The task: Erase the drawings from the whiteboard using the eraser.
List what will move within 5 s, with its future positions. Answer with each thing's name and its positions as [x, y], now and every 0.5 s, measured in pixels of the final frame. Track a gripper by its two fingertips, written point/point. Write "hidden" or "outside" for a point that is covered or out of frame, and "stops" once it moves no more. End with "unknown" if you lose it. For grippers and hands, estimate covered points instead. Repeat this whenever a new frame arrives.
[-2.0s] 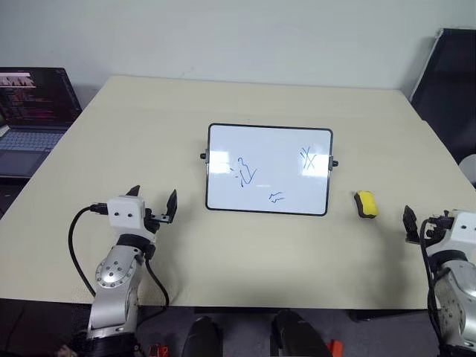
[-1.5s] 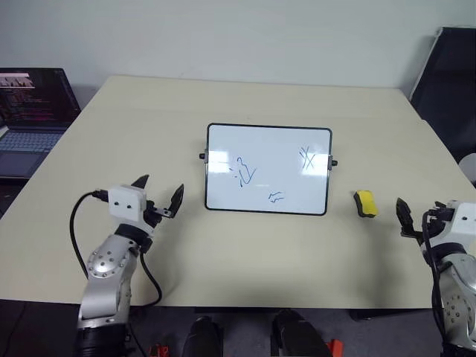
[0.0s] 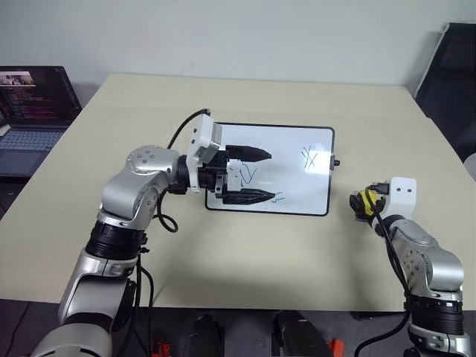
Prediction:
yellow and black eraser: [366, 204] [370, 203] [349, 180] [324, 151] [306, 160] [309, 164] [317, 150] [314, 159] [310, 170] [310, 160] [308, 167]
left gripper: [271, 156]/[275, 195] [264, 164]/[269, 199] [255, 161]/[265, 194] [248, 157]/[263, 187] [249, 156]/[263, 187] [252, 155]/[266, 187] [254, 157]/[268, 189] [252, 161]/[266, 192] [248, 168]/[261, 198] [247, 172]/[260, 201] [247, 172]/[260, 202]
right gripper: [350, 196]/[382, 193] [358, 195]/[376, 193] [337, 174]/[355, 170] [312, 147]/[329, 143] [295, 160]/[310, 152] [297, 164]/[312, 156] [305, 149]/[320, 142] [303, 159]/[318, 151] [300, 171]/[314, 162] [300, 161]/[315, 152] [298, 169]/[312, 159]

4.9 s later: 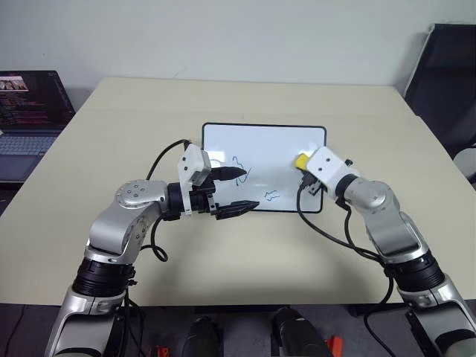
yellow and black eraser: [306, 166] [315, 173] [314, 185] [309, 199] [303, 214] [296, 214] [284, 199] [292, 195] [288, 201] [291, 201] [295, 199]
left gripper: [247, 173]/[260, 202] [248, 172]/[261, 202] [240, 175]/[255, 205] [222, 185]/[239, 212] [204, 195]/[224, 219] [199, 201]/[218, 226] [202, 202]/[218, 230] [216, 194]/[228, 225] [222, 190]/[232, 222] [220, 189]/[231, 220] [214, 185]/[228, 215]
right gripper: [296, 167]/[310, 158] [304, 174]/[318, 165] [302, 186]/[317, 177] [294, 200]/[308, 190] [286, 215]/[300, 204] [279, 215]/[292, 204] [271, 201]/[280, 188] [280, 198]/[290, 185] [278, 205]/[287, 191] [281, 206]/[289, 192] [285, 203]/[293, 189]

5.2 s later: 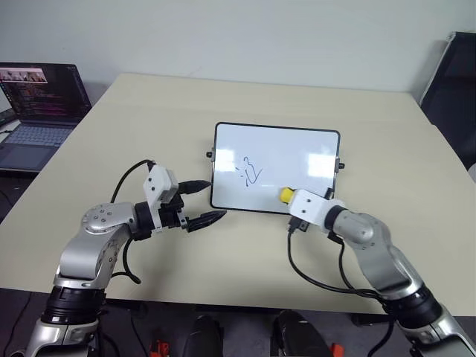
yellow and black eraser: [294, 199] [303, 191] [309, 196] [294, 190] [264, 180] [243, 183] [242, 182] [250, 159] [258, 152] [258, 170] [262, 173]
left gripper: [211, 183]/[227, 211] [176, 170]/[201, 186] [169, 172]/[195, 187] [171, 170]/[198, 186] [178, 165]/[203, 184] [187, 165]/[211, 186] [192, 166]/[216, 187] [196, 168]/[219, 189] [193, 175]/[215, 196] [196, 174]/[218, 196] [200, 171]/[223, 193]
right gripper: [283, 202]/[292, 189] [284, 187]/[300, 179] [290, 191]/[306, 185] [276, 187]/[291, 179] [250, 181]/[261, 171] [234, 189]/[239, 175] [234, 189]/[237, 174] [240, 164]/[246, 151] [248, 157]/[256, 143] [249, 176]/[254, 161] [253, 179]/[258, 164]

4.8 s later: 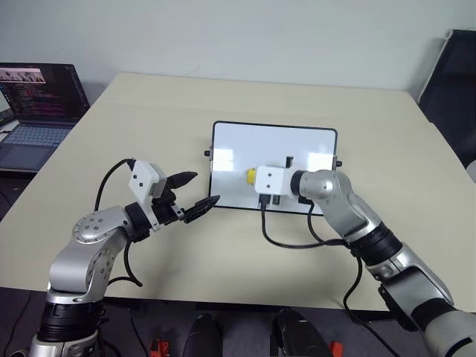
yellow and black eraser: [260, 178] [266, 165] [264, 173] [263, 181] [256, 178] [249, 175] [256, 152] [270, 163] [302, 176] [360, 204] [374, 210]
left gripper: [198, 173]/[220, 196] [204, 167]/[227, 190] [195, 165]/[219, 186] [187, 163]/[213, 182] [185, 166]/[211, 185] [184, 169]/[208, 188] [182, 173]/[206, 191] [200, 168]/[220, 193] [233, 167]/[247, 198] [297, 185]/[298, 223] [314, 195]/[311, 234]
right gripper: [251, 184]/[255, 170] [257, 171]/[262, 156] [256, 179]/[260, 164] [255, 189]/[259, 174] [248, 185]/[252, 170] [241, 182]/[246, 167] [246, 158]/[253, 144] [257, 166]/[267, 153] [287, 176]/[300, 166] [348, 197]/[365, 194] [361, 202]/[381, 199]

